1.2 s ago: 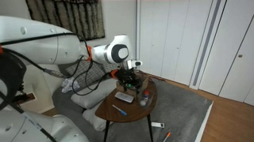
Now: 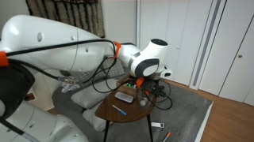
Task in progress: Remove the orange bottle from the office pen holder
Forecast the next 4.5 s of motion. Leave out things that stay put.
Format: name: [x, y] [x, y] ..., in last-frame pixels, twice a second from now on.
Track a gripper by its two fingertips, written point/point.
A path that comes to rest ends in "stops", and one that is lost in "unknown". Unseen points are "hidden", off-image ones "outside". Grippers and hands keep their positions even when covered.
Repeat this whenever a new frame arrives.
orange and white glue bottle: [146, 97] [146, 97] [146, 97] [146, 96] [145, 96] [145, 95] [148, 85] [155, 78] [156, 80] [152, 82]
gripper: [156, 97]/[144, 91] [155, 95]/[143, 90] [152, 93]/[144, 90] [151, 94]/[144, 91] [150, 94]/[144, 91] [148, 93]/[144, 92] [149, 83]/[145, 82] [161, 73]/[157, 72] [160, 77]/[156, 75] [154, 79]/[150, 78]

